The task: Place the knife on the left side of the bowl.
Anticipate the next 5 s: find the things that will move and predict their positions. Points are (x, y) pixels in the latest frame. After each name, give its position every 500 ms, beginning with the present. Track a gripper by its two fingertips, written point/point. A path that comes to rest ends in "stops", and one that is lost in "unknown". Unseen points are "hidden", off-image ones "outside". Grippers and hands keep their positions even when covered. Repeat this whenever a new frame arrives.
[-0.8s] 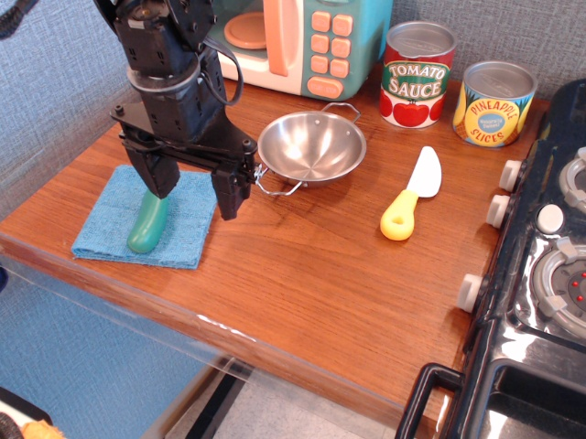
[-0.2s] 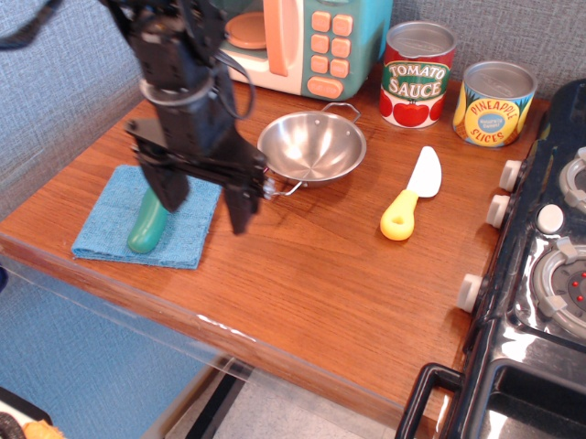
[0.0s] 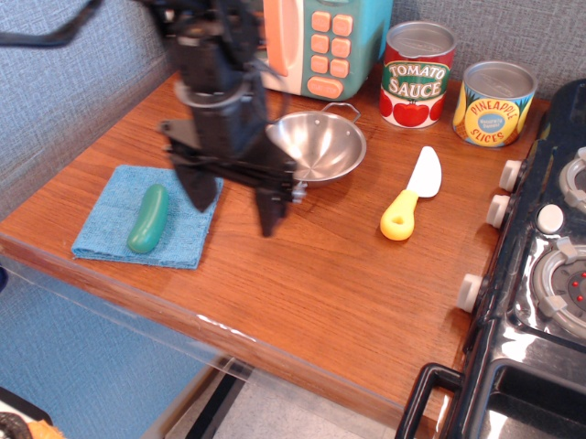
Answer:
yellow-handled toy knife: (412, 194) (412, 194) (412, 194) (412, 194) (416, 205) (399, 202) (300, 133) (200, 64) (155, 86) (155, 113) (176, 127)
black robot gripper: (202, 210)/(268, 235) (328, 187)/(397, 209) (367, 187)/(435, 208) (364, 206)/(427, 225) (371, 222)/(420, 236) (360, 219)/(397, 230) (258, 151)/(296, 162) (156, 83)/(194, 94) (112, 103)/(145, 114) (114, 128)/(144, 139) (136, 142)/(168, 153)

